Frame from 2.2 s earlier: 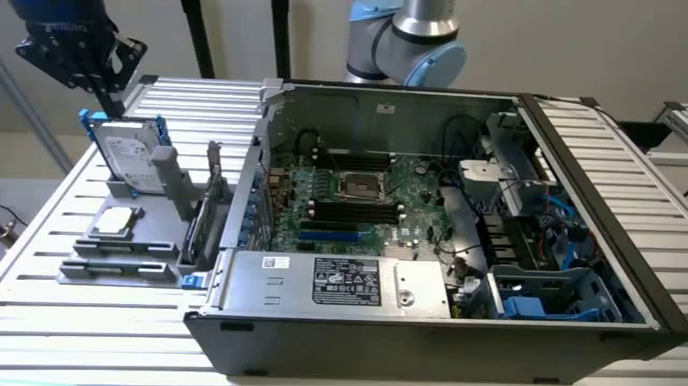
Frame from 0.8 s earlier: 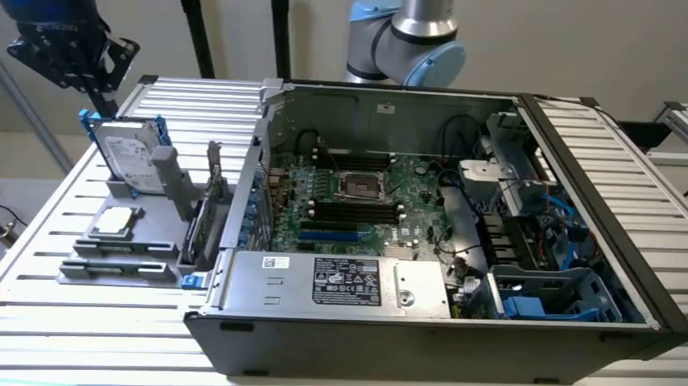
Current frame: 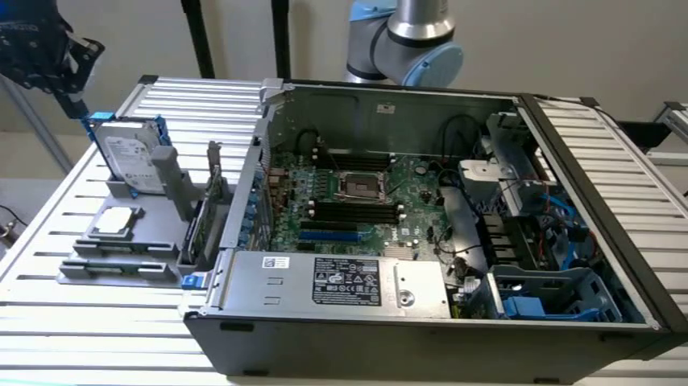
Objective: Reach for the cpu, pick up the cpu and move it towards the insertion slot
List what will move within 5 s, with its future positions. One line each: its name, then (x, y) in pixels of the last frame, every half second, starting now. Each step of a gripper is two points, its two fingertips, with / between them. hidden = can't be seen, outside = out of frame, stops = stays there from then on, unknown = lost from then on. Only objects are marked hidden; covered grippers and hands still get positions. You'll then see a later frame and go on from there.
gripper: (80, 116)/(79, 116) (60, 117)/(59, 117) (56, 117)/(56, 117) (56, 117)/(56, 117) (56, 117)/(56, 117) (58, 117)/(54, 117) (68, 117)/(44, 116) (75, 116)/(34, 115) (79, 118)/(34, 117) (84, 125)/(39, 124) (87, 132)/(43, 131)

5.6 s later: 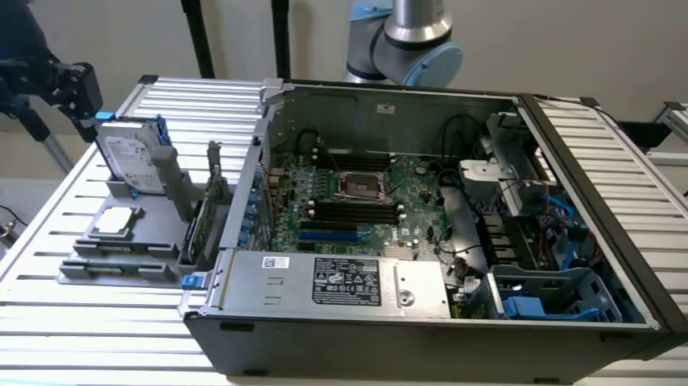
gripper: (90, 140)/(47, 139) (93, 147)/(50, 146) (96, 153)/(53, 152) (99, 159)/(56, 158) (102, 165)/(61, 164) (106, 170)/(65, 169) (109, 176)/(68, 176) (111, 182)/(71, 181) (113, 188)/(74, 187) (116, 193)/(76, 192) (118, 198)/(79, 197)

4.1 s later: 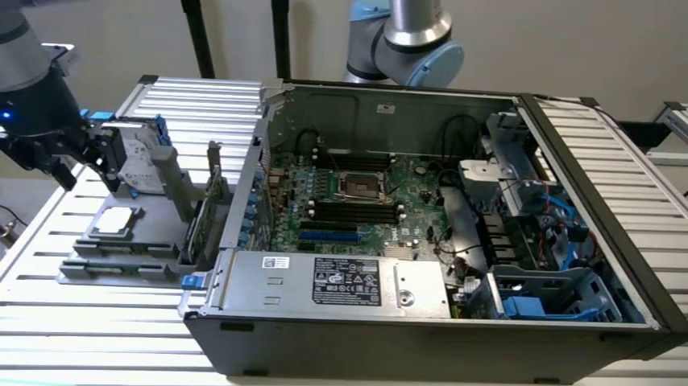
gripper: (114, 189)/(74, 188) (116, 194)/(77, 193) (118, 199)/(80, 198) (121, 203)/(83, 202) (123, 207)/(86, 207) (126, 211)/(88, 211) (127, 215)/(91, 214) (130, 217)/(94, 217) stops

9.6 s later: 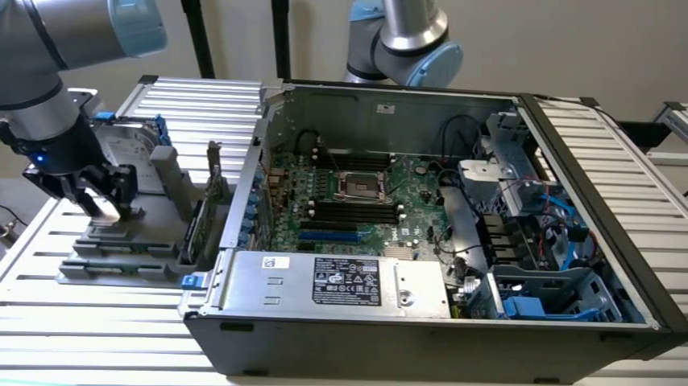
square silver CPU: (107, 213) (105, 210) (103, 208) (100, 202) (95, 193) (90, 181) (91, 170) (96, 157) (104, 144) (117, 134) (132, 128)
gripper: (124, 215)/(96, 213) (123, 212)/(94, 211) (122, 211)/(93, 210) (118, 202)/(88, 201) (114, 192)/(83, 191) (111, 181)/(79, 180) (112, 170)/(79, 168) (117, 158)/(83, 156) (127, 145)/(92, 143) (140, 135)/(104, 133) (156, 128)/(119, 126)

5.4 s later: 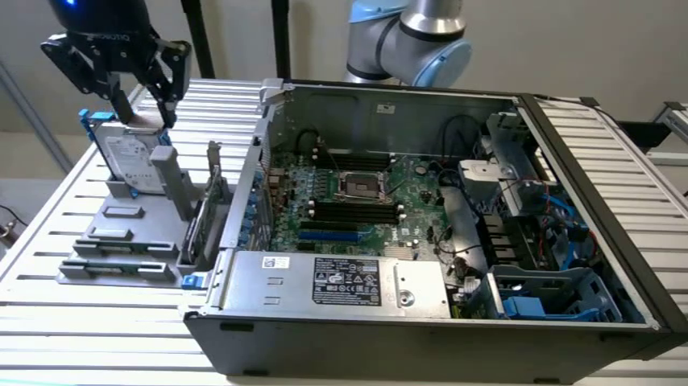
square silver CPU: (145, 123) (164, 121) (183, 119) (202, 119) (222, 119) (241, 119) (261, 119) (280, 120) (299, 120) (318, 120) (336, 119)
gripper: (169, 124)/(132, 122) (187, 121)/(150, 119) (206, 120)/(168, 118) (225, 120)/(187, 118) (243, 120)/(206, 118) (262, 121)/(225, 119) (282, 122)/(244, 120) (300, 122)/(263, 120) (319, 123)/(282, 121) (338, 123)/(301, 121) (355, 122)/(319, 120)

